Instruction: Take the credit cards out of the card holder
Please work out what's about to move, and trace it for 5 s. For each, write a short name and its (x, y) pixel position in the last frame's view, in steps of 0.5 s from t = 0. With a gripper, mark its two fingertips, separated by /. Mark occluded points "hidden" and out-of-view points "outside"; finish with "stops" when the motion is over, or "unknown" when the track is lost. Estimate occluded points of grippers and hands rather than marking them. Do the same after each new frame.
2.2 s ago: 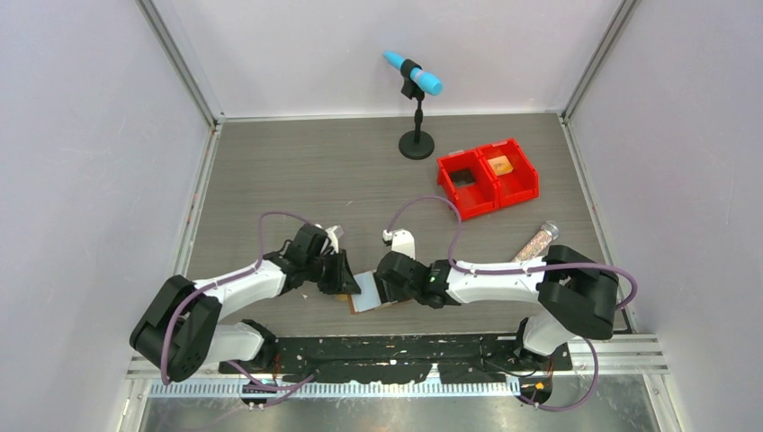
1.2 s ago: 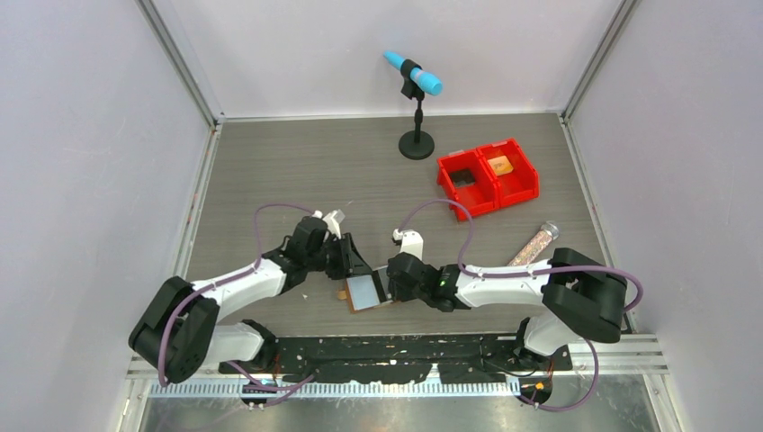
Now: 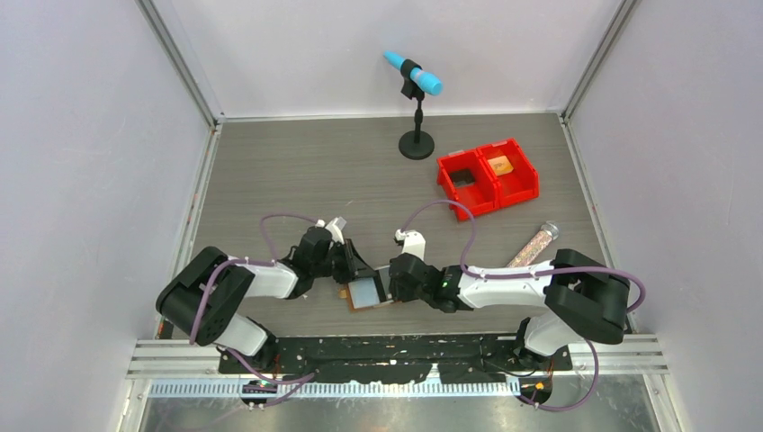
black credit card: (383, 284) (382, 284) (373, 287) (364, 292) (371, 299) (376, 306) (378, 307) (376, 301) (394, 259) (443, 200) (475, 174)
robot's left gripper: (374, 273)/(376, 273) (373, 273)/(373, 273) (363, 274)/(363, 274) (353, 278)/(353, 278) (363, 280)/(364, 280) (369, 290)/(370, 290) (370, 290)/(370, 290) (367, 287)/(371, 290) (358, 278)/(372, 287) (347, 274)/(368, 283) (345, 274)/(366, 283)
robot's right gripper: (391, 288)/(399, 286) (393, 288)/(400, 286) (395, 288)/(402, 287) (396, 287)/(403, 285) (388, 283)/(393, 279) (389, 293)/(394, 286) (388, 295)/(389, 293) (387, 290)/(387, 290) (405, 255)/(405, 255) (463, 190)/(463, 190) (483, 172)/(484, 172)

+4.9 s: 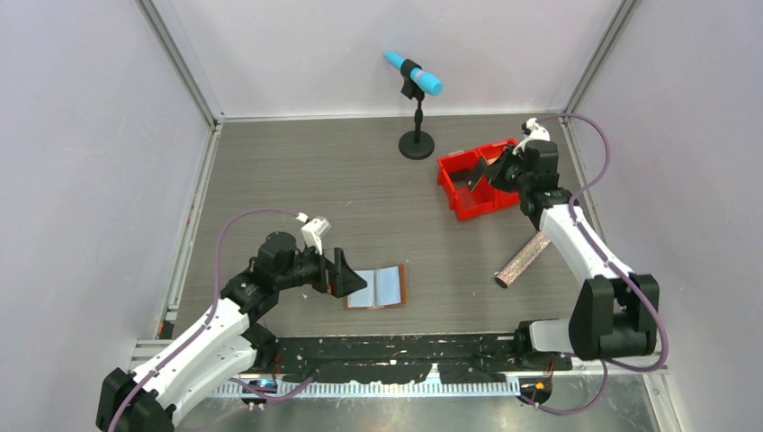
brown card holder with blue sleeves: (374, 288) (374, 288) (374, 288) (374, 288) (374, 288) (374, 288) (374, 288) (374, 288) (374, 288) (389, 288) (392, 288)
robot's left gripper: (346, 274)/(366, 282) (343, 276)/(365, 284) (342, 277)/(364, 284) (341, 277)/(364, 284) (341, 276)/(363, 284) (340, 276)/(362, 283) (332, 278)/(358, 282) (328, 286)/(352, 285) (336, 290)/(351, 290) (349, 289)/(350, 289) (353, 291)/(353, 291)
robot's right gripper: (485, 172)/(485, 172) (475, 170)/(475, 170) (472, 170)/(472, 170) (471, 172)/(472, 172) (471, 176)/(473, 177) (471, 178)/(474, 180) (473, 169)/(479, 172) (459, 170)/(469, 173) (405, 248)/(417, 247) (385, 272)/(404, 270) (370, 282)/(395, 277)

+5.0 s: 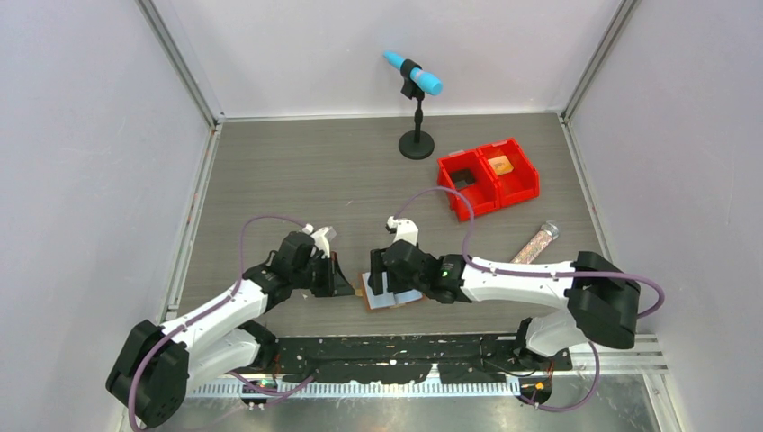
robot's right gripper: (370, 282)/(395, 277) (370, 291)/(396, 284) (373, 292)/(396, 285) (380, 288)/(401, 283) (389, 283)/(407, 279) (403, 280)/(420, 276) (392, 273)/(407, 268) (370, 286)/(393, 277) (369, 291)/(392, 282) stops

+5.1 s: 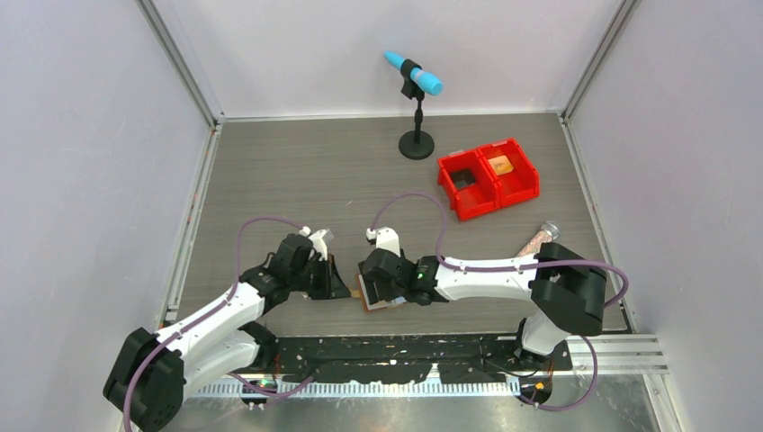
robot's left gripper: (349, 293)/(349, 293) (349, 293)/(349, 293) (349, 294)/(349, 294) (348, 295)/(349, 295) (347, 294)/(347, 294) (338, 296)/(339, 296) (339, 282)/(348, 281) (360, 279)/(367, 277) (370, 279)/(376, 277) stops
robot's right gripper: (369, 292)/(390, 283) (369, 295)/(391, 287) (374, 292)/(393, 285) (377, 291)/(398, 283) (383, 286)/(405, 279) (396, 288)/(418, 281) (395, 280)/(409, 276) (397, 277)/(405, 275) stops

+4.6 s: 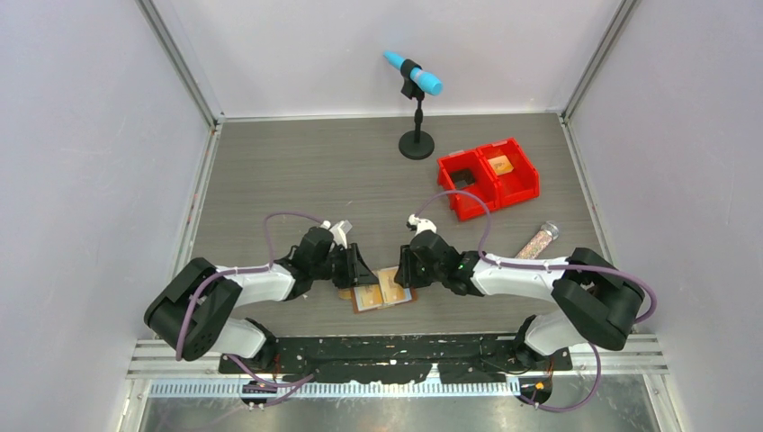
orange credit card: (392, 285) (392, 285) (391, 286) (390, 287) (389, 288) (387, 289) (381, 291) (378, 292) stops
robot's left gripper: (372, 282)/(378, 280) (374, 281)/(380, 280) (378, 283)/(383, 281) (383, 282)/(383, 282) (381, 285)/(381, 285) (377, 284)/(377, 284) (371, 288)/(372, 287) (370, 290)/(370, 289) stops

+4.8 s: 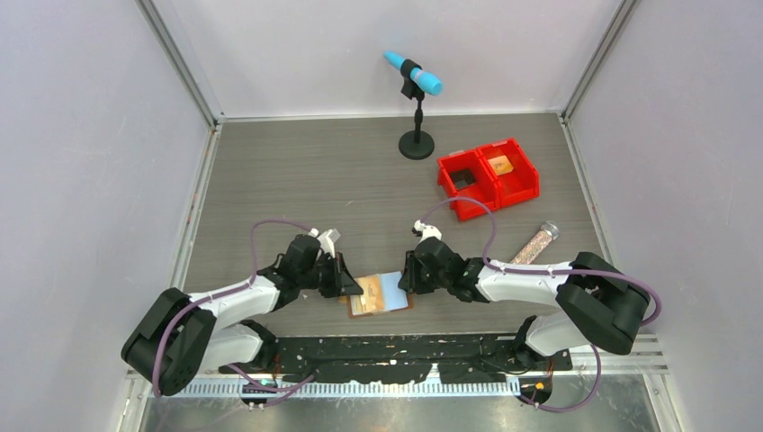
robot's left gripper: (361, 290)/(362, 290) (364, 290)/(367, 289) (366, 290)/(367, 289) (369, 290)/(373, 289) (374, 288)/(378, 286) (375, 288)/(378, 287) (377, 288)/(377, 287) (370, 286)/(370, 286) (359, 285)/(360, 285) (364, 283)/(365, 282) (368, 284)/(368, 283)

